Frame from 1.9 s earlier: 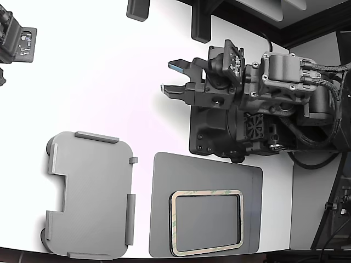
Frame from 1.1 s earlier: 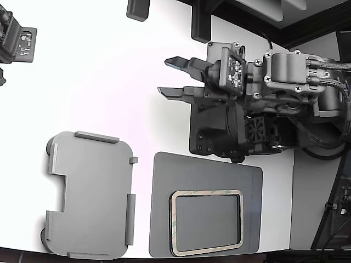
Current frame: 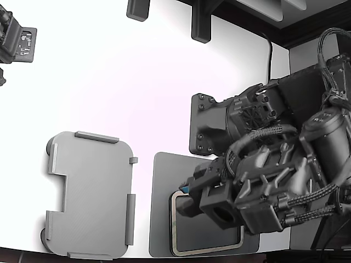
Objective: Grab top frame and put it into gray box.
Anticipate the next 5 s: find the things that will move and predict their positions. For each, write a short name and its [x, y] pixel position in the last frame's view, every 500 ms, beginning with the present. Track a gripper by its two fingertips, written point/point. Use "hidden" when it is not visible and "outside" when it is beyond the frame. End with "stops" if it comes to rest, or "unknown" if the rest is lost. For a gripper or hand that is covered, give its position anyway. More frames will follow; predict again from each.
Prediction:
tan rectangular frame: [207, 222] [207, 222] [207, 222] [207, 222] [207, 222] [207, 222] [207, 222] [207, 222] [208, 222] [209, 222] [216, 218]
black robot gripper: [177, 209]/[179, 188] [202, 234]/[201, 210] [221, 248]/[219, 226] [225, 256]/[224, 236] [225, 258]/[225, 241] [225, 257]/[225, 243] [223, 256]/[224, 243] [221, 255]/[222, 243] [221, 253]/[221, 244] [221, 253]/[222, 247] [225, 253]/[225, 250]

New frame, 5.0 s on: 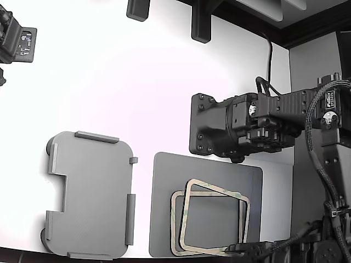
tan rectangular frame: [216, 218] [208, 215] [188, 232] [113, 208] [104, 204] [94, 200] [91, 199] [92, 197] stops
black robot gripper: [225, 253]/[225, 250] [205, 259]/[207, 254] [168, 213]/[172, 219] [122, 155]/[119, 162] [122, 161]/[119, 168] [122, 168]/[120, 174] [123, 174]/[121, 180] [124, 172]/[123, 177] stops

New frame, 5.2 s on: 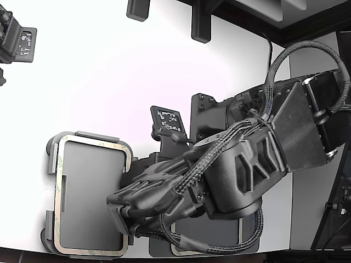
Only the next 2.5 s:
black robot gripper: [124, 170]/[122, 176] [123, 170]/[122, 175] [123, 169]/[120, 175] [119, 159]/[112, 164] [118, 111]/[104, 114] [150, 74]/[141, 93]

